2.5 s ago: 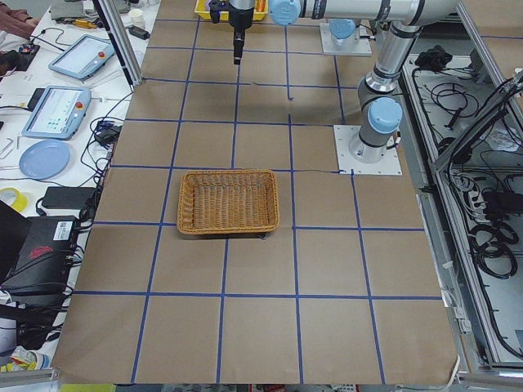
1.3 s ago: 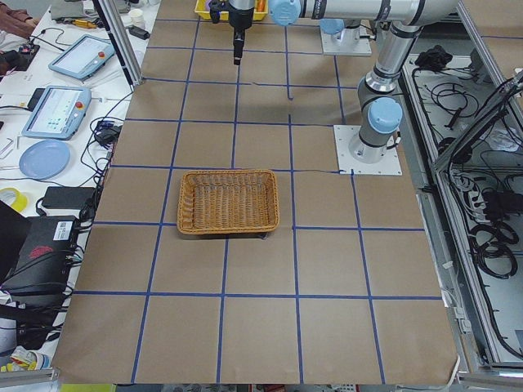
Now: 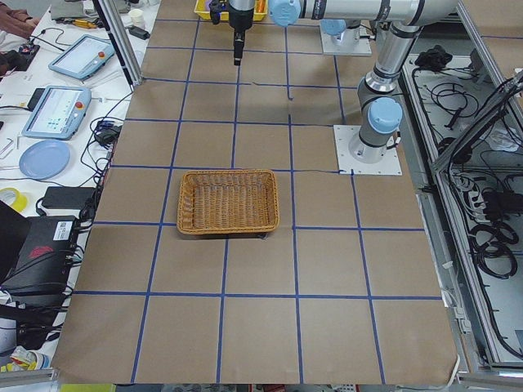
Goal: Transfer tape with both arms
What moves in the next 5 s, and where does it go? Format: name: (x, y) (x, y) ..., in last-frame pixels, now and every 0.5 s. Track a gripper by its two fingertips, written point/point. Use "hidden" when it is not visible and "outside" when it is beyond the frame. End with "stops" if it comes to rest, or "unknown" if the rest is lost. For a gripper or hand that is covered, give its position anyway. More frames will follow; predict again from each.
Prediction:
yellow tape roll: hidden hidden (199, 9) (199, 41) (219, 59) (245, 67) (255, 79) stops
robot's left gripper: (237, 66)/(238, 50) (237, 66)/(238, 50) (237, 67)/(238, 51) (237, 67)/(238, 51) (236, 67)/(238, 51) (236, 68)/(237, 52) (236, 68)/(237, 52) (236, 68)/(237, 52) (236, 67)/(237, 52) (234, 69)/(235, 53) (234, 76)/(235, 61)
robot's right gripper: outside outside (194, 16)/(191, 14) (196, 48)/(195, 46) (227, 51)/(226, 49) (246, 65)/(245, 62) (255, 73)/(254, 71) (249, 69)/(247, 61) (233, 29)/(232, 17) outside outside

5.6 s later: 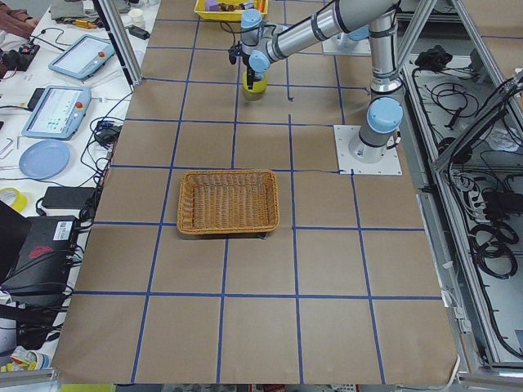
yellow tape roll: (255, 80) (252, 79) (246, 84) (233, 100) (221, 115) (222, 147) (227, 183) (229, 201) stops
robot's left gripper: (250, 89)/(252, 76) (251, 90)/(253, 80) (245, 89)/(246, 86) (231, 97)/(231, 93) (217, 121)/(218, 117) (221, 169)/(223, 165) (226, 203)/(228, 198) (225, 212)/(226, 206) (218, 213)/(223, 193) (212, 173)/(217, 152) (230, 100)/(232, 81)

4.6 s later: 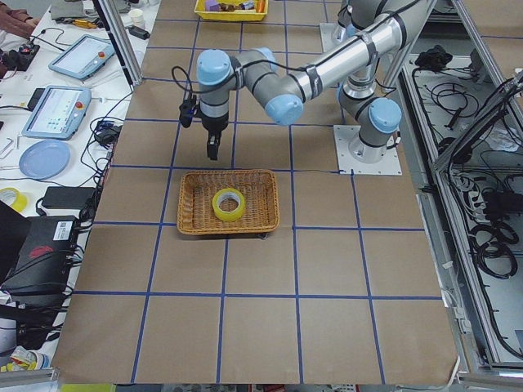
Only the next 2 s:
robot's left gripper: (214, 159)/(218, 138) (234, 87)/(235, 69) (248, 57)/(246, 40) stops

